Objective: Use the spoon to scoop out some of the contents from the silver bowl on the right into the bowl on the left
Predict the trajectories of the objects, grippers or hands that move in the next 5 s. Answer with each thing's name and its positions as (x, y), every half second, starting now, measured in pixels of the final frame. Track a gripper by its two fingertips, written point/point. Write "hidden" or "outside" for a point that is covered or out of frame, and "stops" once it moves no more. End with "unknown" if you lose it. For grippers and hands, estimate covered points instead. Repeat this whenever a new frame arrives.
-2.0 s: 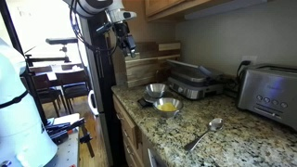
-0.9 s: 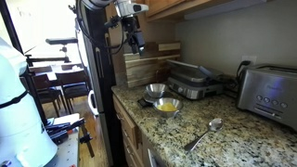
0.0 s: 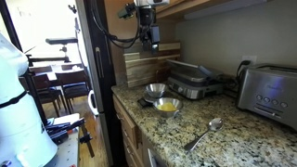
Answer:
black robot gripper: (146, 51)/(155, 52) (159, 64)/(172, 66) (172, 76)/(189, 79) (184, 87)/(204, 93) (185, 99)/(207, 108) (193, 114)/(218, 126) (197, 123)/(222, 136) (196, 125)/(216, 138) (199, 129)/(213, 138) (204, 130)/(209, 133) (203, 130)/(206, 132)

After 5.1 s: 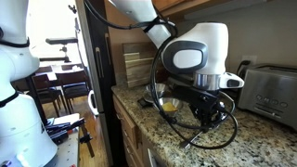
black robot gripper: (202, 130)/(205, 132) (199, 112)/(202, 114) (194, 112)/(207, 118) (187, 116)/(208, 130) (188, 121)/(211, 134) (192, 125)/(212, 137) (199, 129)/(208, 135) (202, 130)/(205, 132) (200, 124)/(207, 128) (199, 118)/(210, 123) (196, 115)/(213, 123)

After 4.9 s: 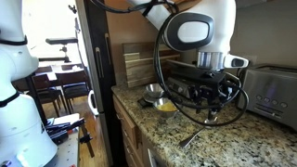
metal spoon: (200, 131) (200, 131) (200, 131) (200, 131) (199, 129) (198, 122) (193, 109) (179, 97) (164, 96) (160, 98) (161, 99)
black robot gripper: (198, 113)/(212, 120) (192, 119)/(214, 130) (194, 125)/(209, 134) (199, 129)/(204, 132) (199, 128)/(202, 129) (199, 120)/(202, 122) (194, 107)/(196, 109) (179, 95)/(182, 96) (163, 96)/(167, 97) (160, 98)/(163, 99) (161, 99)/(164, 100)

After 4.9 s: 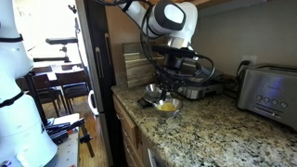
metal spoon: (161, 99) (163, 101) (168, 105) (172, 106) (172, 106) (171, 108) (169, 108) (168, 108) (168, 107) (169, 106) (169, 102)
black robot gripper: (161, 99)/(164, 100) (163, 100)/(166, 101) (167, 107)/(170, 107) (171, 109)/(174, 109) (171, 109)/(174, 109) (169, 110)/(172, 110) (167, 109)/(170, 109) (166, 109)/(169, 109) (167, 107)/(169, 107) (168, 105)/(171, 105) (168, 101)/(171, 102)

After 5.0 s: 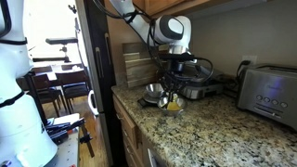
metal spoon: (169, 102) (169, 91) (165, 84) (161, 84) (161, 85) (162, 83) (164, 80) (166, 78) stops
black robot gripper: (168, 101)/(171, 102) (167, 91)/(170, 92) (164, 85)/(167, 85) (160, 85)/(163, 85) (161, 87)/(163, 87) (162, 85)/(164, 85) (163, 83)/(165, 81) stops

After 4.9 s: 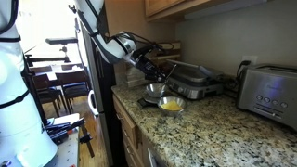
metal spoon: (167, 78) (164, 77) (162, 76) (164, 75) (167, 73) (165, 75) (163, 76) (152, 76) (140, 77) (132, 82) (148, 83)
black robot gripper: (165, 81)/(166, 79) (162, 80)/(164, 78) (160, 79)/(162, 77) (162, 77)/(164, 76) (166, 75)/(167, 73) (165, 76)/(167, 74) (165, 78)/(167, 76) (156, 77)/(158, 76) (146, 78)/(148, 77) (136, 83)/(138, 82) (149, 84)/(151, 83)

